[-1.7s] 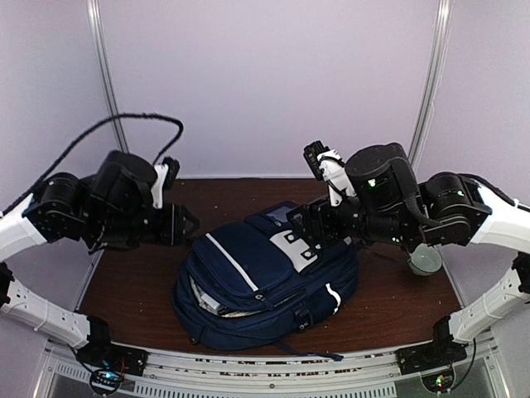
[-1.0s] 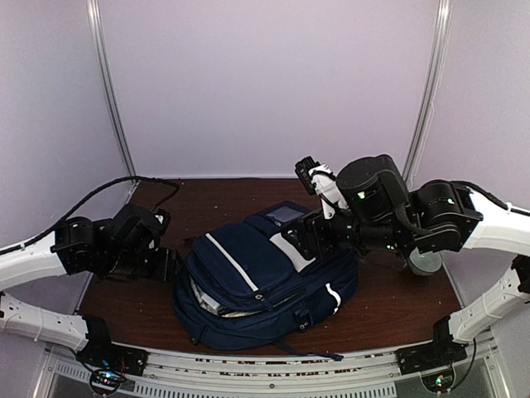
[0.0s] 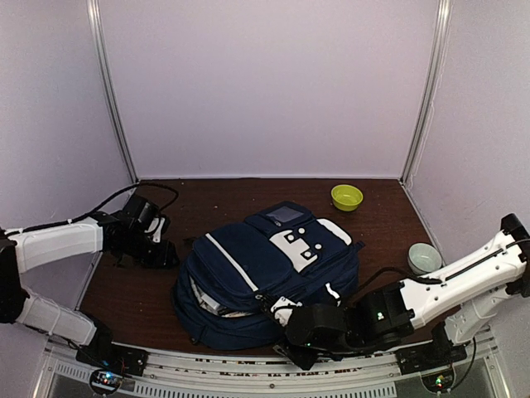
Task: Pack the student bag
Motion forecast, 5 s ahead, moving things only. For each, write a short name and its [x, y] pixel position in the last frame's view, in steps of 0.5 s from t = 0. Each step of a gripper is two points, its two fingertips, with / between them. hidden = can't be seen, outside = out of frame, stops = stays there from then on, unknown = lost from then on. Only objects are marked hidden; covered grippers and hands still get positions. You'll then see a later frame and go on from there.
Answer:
navy blue backpack: [266, 278] [266, 270] [271, 262] [274, 259] [274, 259] [274, 259] [275, 259] [276, 260] [270, 261] stops
robot's left gripper: [164, 263]/[178, 263] [174, 278]/[187, 277] [202, 298]/[215, 299] [198, 289]/[212, 295] [198, 272]/[211, 284] [207, 274]/[214, 282] [220, 281]/[221, 282] [212, 278]/[212, 278] [213, 299]/[214, 300] [221, 311]/[221, 312] [250, 313]/[250, 314]
robot's right gripper: [275, 349]/[286, 336] [281, 311]/[295, 303] [316, 267]/[331, 262] [343, 242]/[358, 239] [348, 249]/[364, 247] [355, 246]/[371, 245] [356, 250]/[371, 249] [335, 278]/[350, 277] [303, 296]/[318, 294] [301, 290]/[316, 289] [303, 285]/[318, 284]

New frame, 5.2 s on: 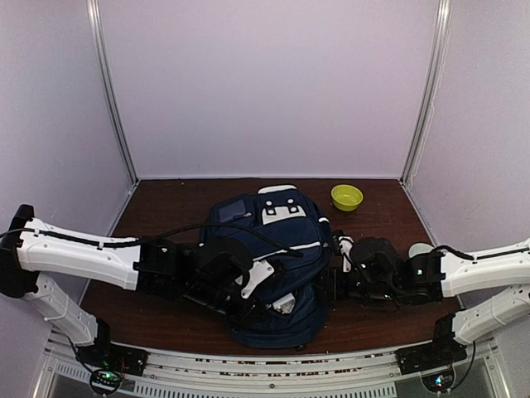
robot's left gripper: [266, 316]/[267, 317] [282, 320]/[282, 321] [288, 326]/[296, 335] [245, 299]/[257, 313] [219, 290]/[235, 304] [213, 289]/[229, 303] [216, 289]/[231, 303] [230, 290]/[243, 311] [251, 295]/[261, 327] [264, 300]/[265, 304] [244, 291]/[245, 292]
robot's right gripper: [307, 284]/[322, 282] [326, 280]/[341, 278] [334, 297]/[346, 296] [286, 324]/[304, 317] [268, 322]/[288, 316] [271, 322]/[289, 319] [277, 313]/[282, 312] [282, 315]/[284, 315] [287, 310]/[288, 309] [288, 311]/[289, 310] [312, 297]/[313, 297]

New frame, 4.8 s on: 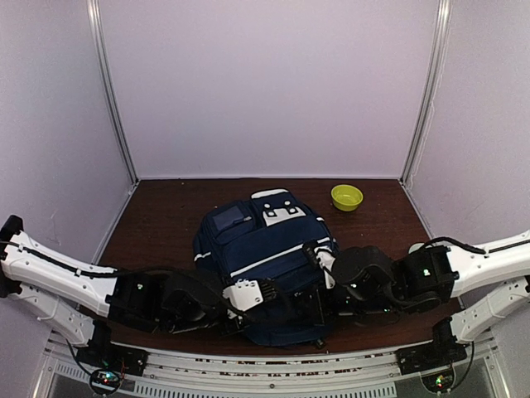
navy blue backpack: [267, 267] [258, 270] [252, 272] stops
robot's left gripper: [260, 297]/[261, 297] [220, 283]/[220, 283] [201, 257]/[219, 288] [248, 282]/[254, 293] [249, 285]/[250, 286] [240, 267]/[256, 296] [146, 195]/[177, 209] [91, 230]/[122, 234] [99, 214]/[129, 217] [104, 217]/[132, 218] [102, 214]/[130, 213]
robot's right gripper: [295, 304]/[296, 304] [323, 287]/[324, 287] [283, 289]/[284, 289] [289, 287]/[290, 286] [306, 262]/[307, 262] [318, 233]/[335, 230] [379, 198]/[407, 199] [409, 229]/[438, 231] [402, 216]/[432, 218] [399, 208]/[428, 211] [399, 209]/[428, 211]

